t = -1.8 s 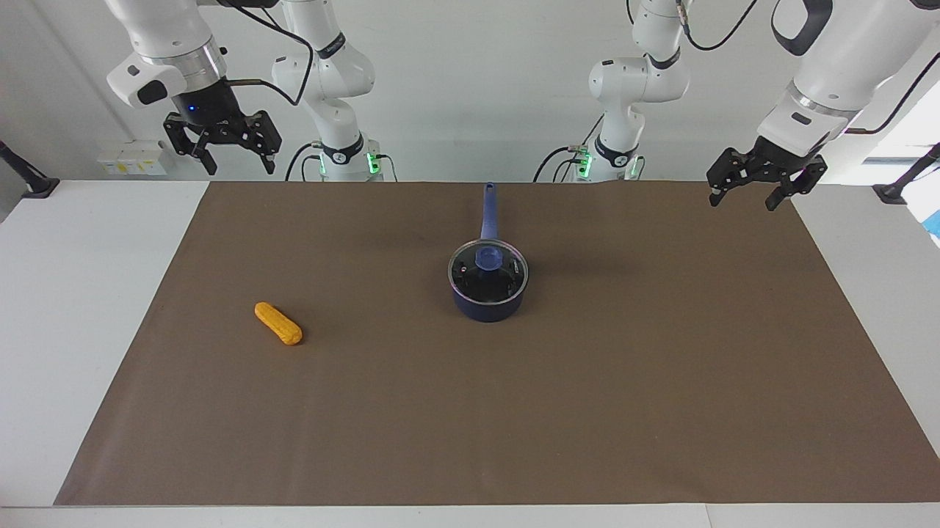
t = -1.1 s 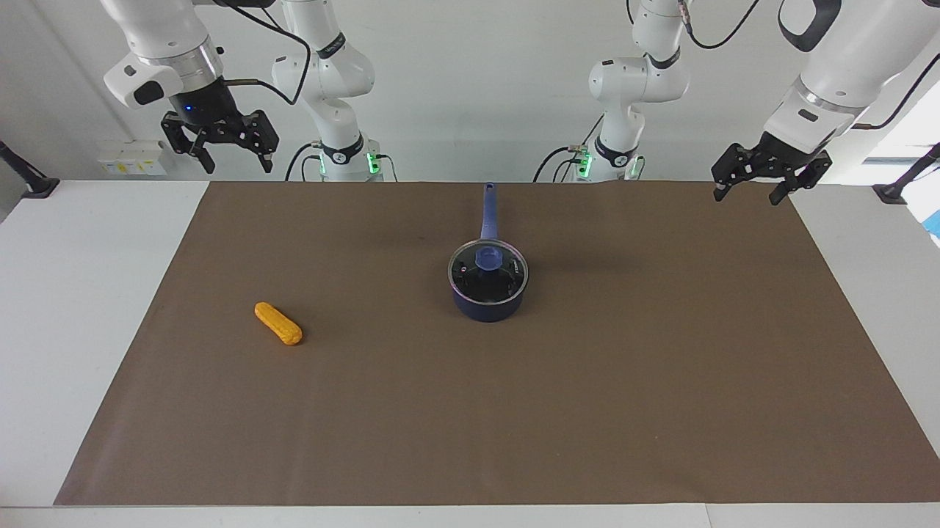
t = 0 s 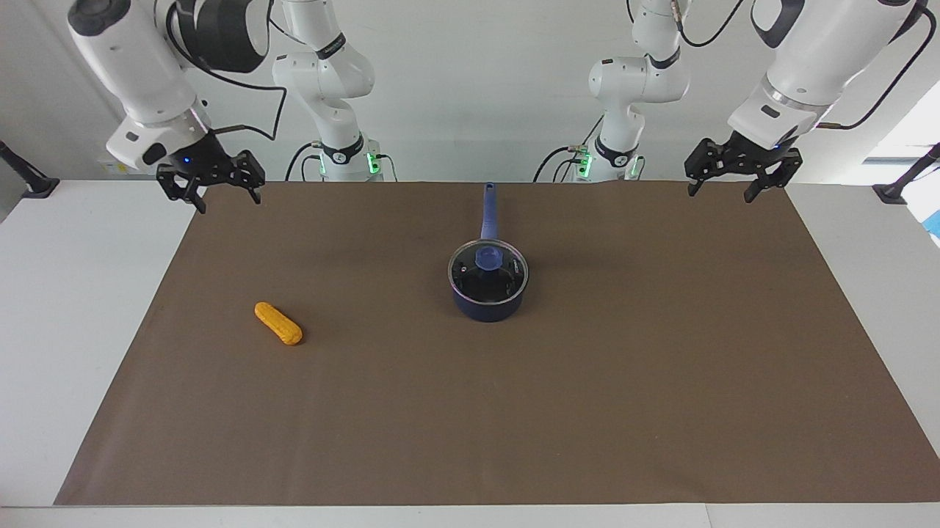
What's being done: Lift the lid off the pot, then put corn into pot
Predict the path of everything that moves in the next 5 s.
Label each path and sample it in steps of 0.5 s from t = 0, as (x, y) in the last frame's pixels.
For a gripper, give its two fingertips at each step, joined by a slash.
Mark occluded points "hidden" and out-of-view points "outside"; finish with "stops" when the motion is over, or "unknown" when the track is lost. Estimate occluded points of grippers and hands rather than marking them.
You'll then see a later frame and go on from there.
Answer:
yellow corn cob: (279, 323) (279, 323) (279, 323) (279, 323) (281, 325) (285, 326) (282, 319) (272, 301) (257, 265) (262, 239) (315, 232)
glass lid with blue knob: (488, 270) (488, 270) (488, 270) (488, 270) (488, 270) (488, 270) (488, 270) (489, 270) (489, 266) (502, 262) (557, 267)
robot's left gripper: (692, 192)/(745, 198) (629, 198)/(680, 204) (579, 214)/(627, 220) (524, 244)/(570, 246) (485, 262)/(528, 261) (475, 269)/(516, 267) (470, 268)/(510, 266) (473, 269)/(507, 267) (478, 265)/(503, 263) (487, 257)/(514, 254) (553, 265)/(581, 262)
robot's right gripper: (207, 213)/(257, 205) (236, 300)/(279, 280) (261, 331)/(298, 306) (263, 338)/(298, 312) (269, 331)/(283, 322) (275, 326)/(290, 319) (276, 320)/(292, 314) (265, 296)/(283, 292) (255, 266)/(274, 264) (252, 228)/(272, 227) (304, 226)/(323, 226)

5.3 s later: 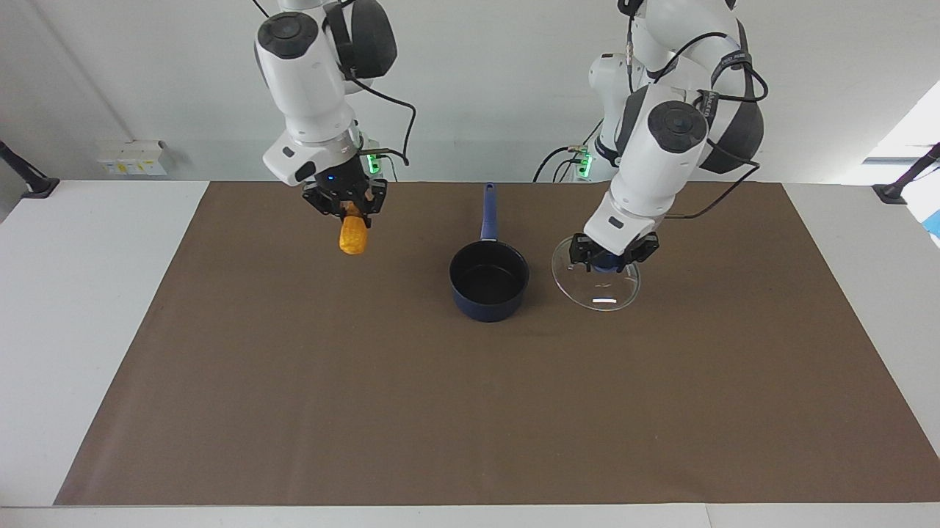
yellow corn cob: (352, 230) (440, 247) (479, 264) (493, 280) (491, 282) (488, 282) (492, 282) (483, 284) stops
glass lid with blue knob: (596, 273) (650, 287) (674, 297) (680, 304) stops
robot's left gripper: (588, 271)/(617, 270) (650, 283)/(679, 285) (674, 298)/(700, 301) (673, 298)/(709, 304) (669, 303)/(713, 305) (660, 283)/(705, 283) (678, 232)/(726, 234) (695, 189)/(747, 192) stops
robot's right gripper: (350, 225)/(368, 225) (439, 246)/(456, 246) (473, 263)/(489, 263) (487, 277)/(502, 277) (484, 278)/(499, 278) (481, 279)/(497, 279) (486, 278)/(502, 278) (474, 276)/(512, 276) (455, 272)/(497, 272) (355, 226)/(404, 225) (293, 185)/(344, 184)

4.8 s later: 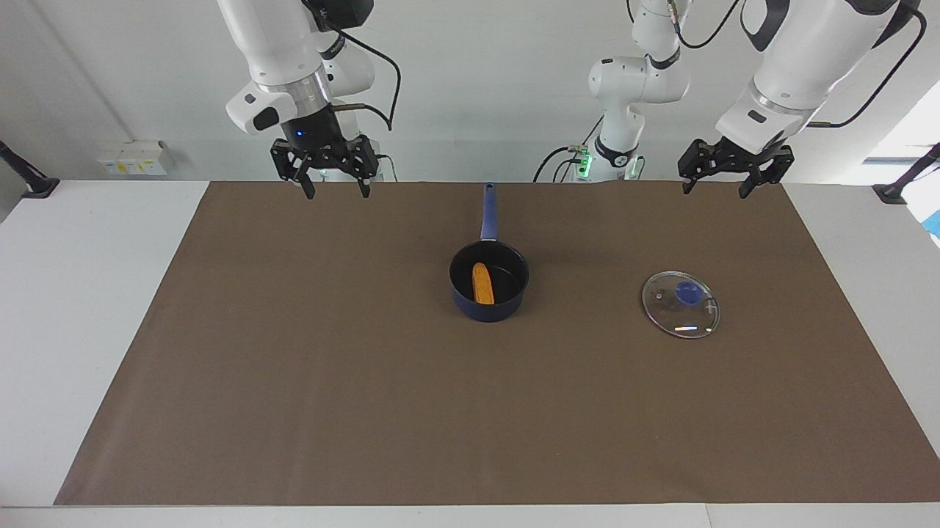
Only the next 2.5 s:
robot's right gripper: (314, 196)/(365, 195) (250, 168)/(301, 170) (217, 166)/(267, 167) (212, 163)/(262, 164) stops

